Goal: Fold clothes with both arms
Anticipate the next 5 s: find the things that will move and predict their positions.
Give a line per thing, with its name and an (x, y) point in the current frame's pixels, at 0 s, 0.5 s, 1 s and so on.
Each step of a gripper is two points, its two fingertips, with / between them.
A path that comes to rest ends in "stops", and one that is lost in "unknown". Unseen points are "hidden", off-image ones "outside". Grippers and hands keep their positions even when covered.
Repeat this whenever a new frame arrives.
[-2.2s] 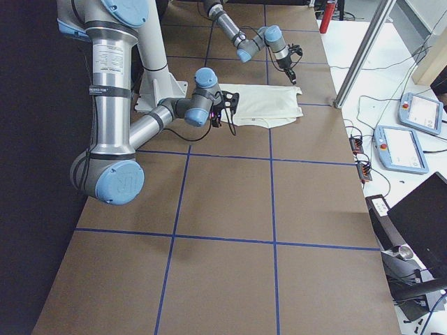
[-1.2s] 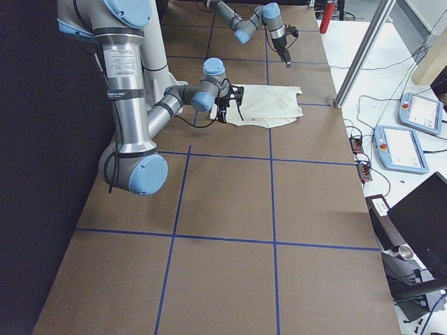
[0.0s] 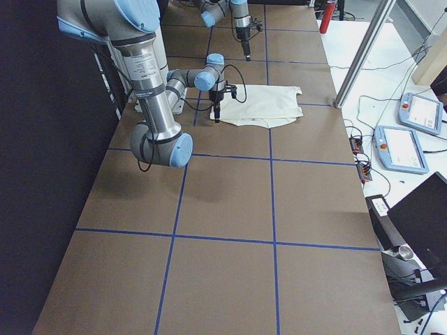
robot's left gripper: (246, 56)/(248, 62) (246, 56)/(248, 62) (246, 56)/(248, 62) (246, 56)/(248, 62) (244, 58)/(246, 63) (244, 58)/(245, 64) (243, 58)/(245, 64) (234, 65)/(238, 69) (219, 75)/(224, 81) (214, 80)/(219, 86) (214, 84)/(219, 90)
robot's right gripper: (216, 113)/(217, 123) (215, 115)/(216, 124) (215, 115)/(217, 124) (216, 118)/(217, 127) (221, 125)/(222, 134) (229, 121)/(230, 131) (239, 110)/(240, 120) (237, 95)/(238, 107) (234, 91)/(235, 104) stops

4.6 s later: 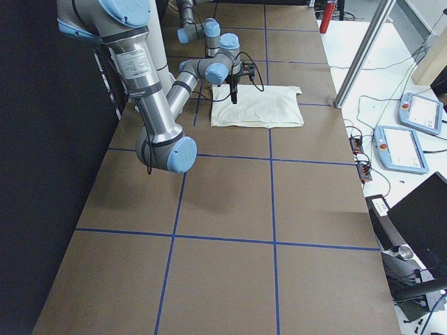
robot's right gripper: (234, 90)/(235, 103) (234, 89)/(235, 103) (234, 89)/(235, 103) (233, 90)/(232, 103) (224, 99)/(216, 110) (220, 111)/(211, 121) (222, 112)/(213, 122) (222, 113)/(212, 123) (221, 113)/(212, 122) (220, 114)/(214, 121) (219, 116)/(216, 119)

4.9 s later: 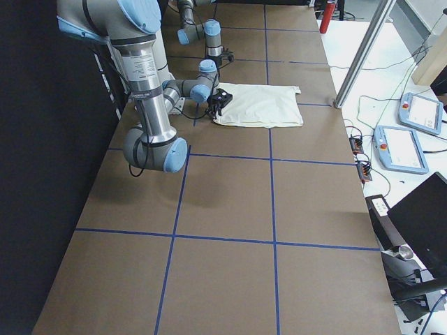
cream white shirt: (257, 105) (255, 105) (252, 104) (249, 104) (245, 103) (252, 106) (259, 108) (264, 110) (267, 111) stops
robot's left gripper: (217, 87)/(217, 87) (217, 87)/(217, 87) (216, 85)/(217, 85) (210, 79)/(210, 80) (204, 78)/(205, 78) (224, 76)/(224, 76) (257, 81)/(258, 81) (278, 82)/(278, 82) (279, 80)/(283, 83) (272, 76)/(277, 79) (259, 85)/(262, 86)
robot's right gripper: (220, 116)/(216, 120) (219, 116)/(218, 117) (218, 113)/(217, 114) (205, 105)/(204, 106) (206, 102)/(205, 103) (224, 99)/(223, 100) (255, 103)/(254, 104) (277, 110)/(276, 111) (287, 108)/(282, 115) (298, 102)/(289, 114) (299, 103)/(291, 116)

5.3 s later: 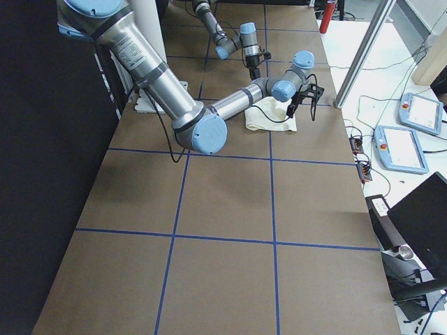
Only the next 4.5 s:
robot's left gripper: (255, 87)/(258, 89) (242, 92)/(244, 93) (233, 78)/(233, 78) (255, 50)/(253, 51) (271, 13)/(266, 21) outside/(257, 6) outside/(255, 4) outside/(247, 2) stops
robot's right gripper: (299, 104)/(291, 117) (298, 104)/(290, 118) (295, 111)/(288, 126) (286, 139)/(284, 156) (273, 185)/(278, 204) (264, 194)/(270, 217) (254, 206)/(257, 229) (247, 210)/(247, 234) (237, 215)/(236, 240) (239, 210)/(237, 235)

